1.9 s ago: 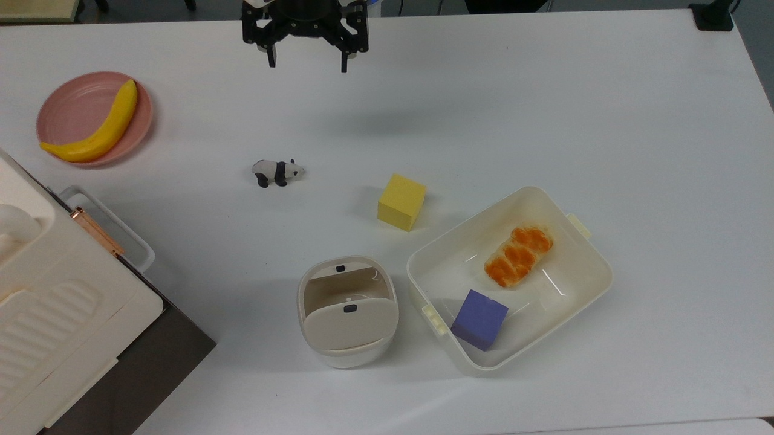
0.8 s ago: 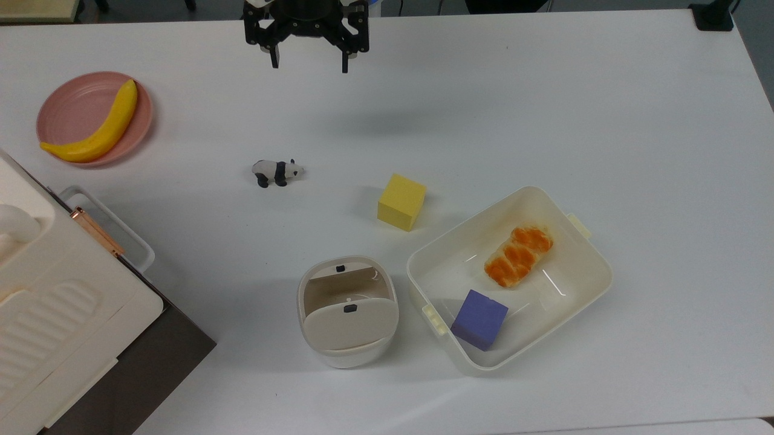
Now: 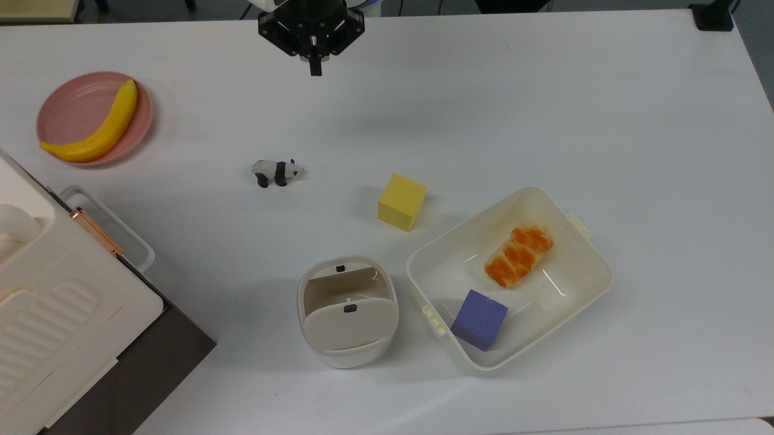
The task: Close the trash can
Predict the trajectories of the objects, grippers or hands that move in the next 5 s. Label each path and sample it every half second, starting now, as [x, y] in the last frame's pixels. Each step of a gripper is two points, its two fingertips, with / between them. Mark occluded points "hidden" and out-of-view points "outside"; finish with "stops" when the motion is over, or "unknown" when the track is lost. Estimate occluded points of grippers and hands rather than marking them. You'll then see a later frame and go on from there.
gripper: [318, 72]/[319, 72] [319, 74]/[319, 74] [316, 108]/[317, 108] [334, 204]/[334, 204] [349, 273]/[350, 273] [357, 309]/[358, 309] [352, 316]/[353, 316] [336, 286]/[336, 286] [334, 303]/[335, 303] [342, 319]/[343, 319] [326, 307]/[327, 307]

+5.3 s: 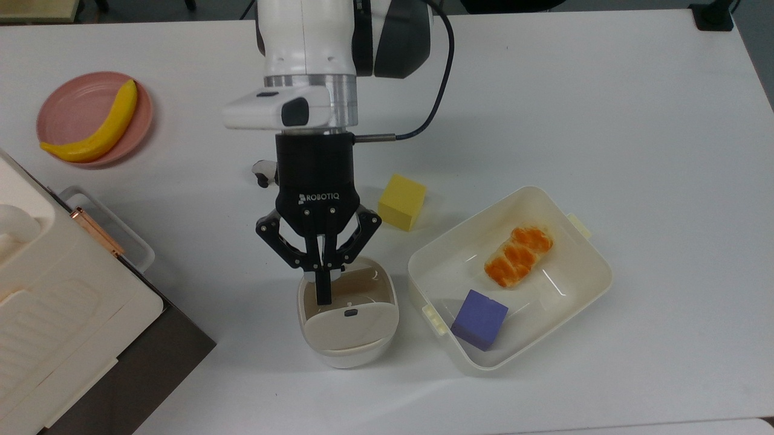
gripper: [323, 303]/[324, 303] [344, 329]/[344, 329] [314, 315]/[315, 315] [355, 324]/[356, 324] [359, 324]/[360, 324] [349, 304]/[350, 303] [315, 289]/[315, 289] [318, 288]/[319, 288] [323, 289]/[323, 288] [321, 236]/[322, 236] [313, 126]/[313, 126]

